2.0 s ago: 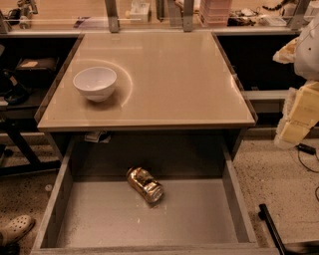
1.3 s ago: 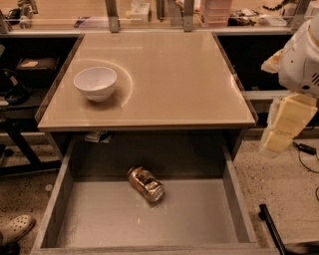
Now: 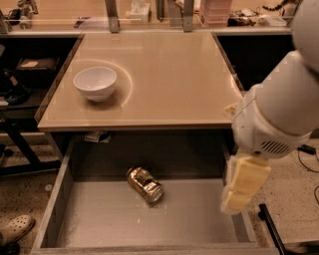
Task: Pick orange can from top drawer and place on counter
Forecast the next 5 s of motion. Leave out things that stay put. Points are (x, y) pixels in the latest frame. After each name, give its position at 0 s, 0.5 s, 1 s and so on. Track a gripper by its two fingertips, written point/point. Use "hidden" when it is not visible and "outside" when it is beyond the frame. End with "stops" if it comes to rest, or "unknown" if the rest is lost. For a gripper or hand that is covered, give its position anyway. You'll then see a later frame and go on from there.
gripper with yellow padded fingers: (229, 210)/(225, 111) (204, 231)/(201, 133) (197, 234)/(199, 137) (166, 233)/(179, 150) (143, 234)/(166, 158) (138, 232)/(163, 159) (122, 228)/(155, 160) (119, 217)/(152, 157) (125, 213)/(156, 160) (131, 212)/(160, 164) (133, 213)/(160, 168)

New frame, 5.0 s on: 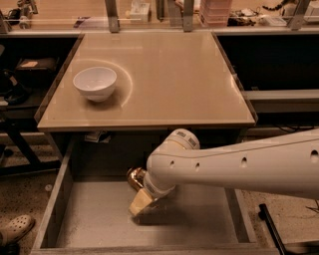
orange can: (145, 184) (146, 184) (146, 183) (148, 180) (154, 171) (157, 158) (156, 134) (154, 110) (158, 93) (162, 90) (163, 94)
gripper with yellow padded fingers: (133, 213)/(160, 168) (139, 209)/(160, 172) (145, 206)/(160, 177) (151, 201)/(162, 178) (158, 196)/(169, 171) (162, 185)/(174, 159) (160, 162)/(172, 136) (159, 136)/(170, 111) (161, 114)/(172, 91) (164, 110)/(174, 88) (165, 113)/(175, 91)

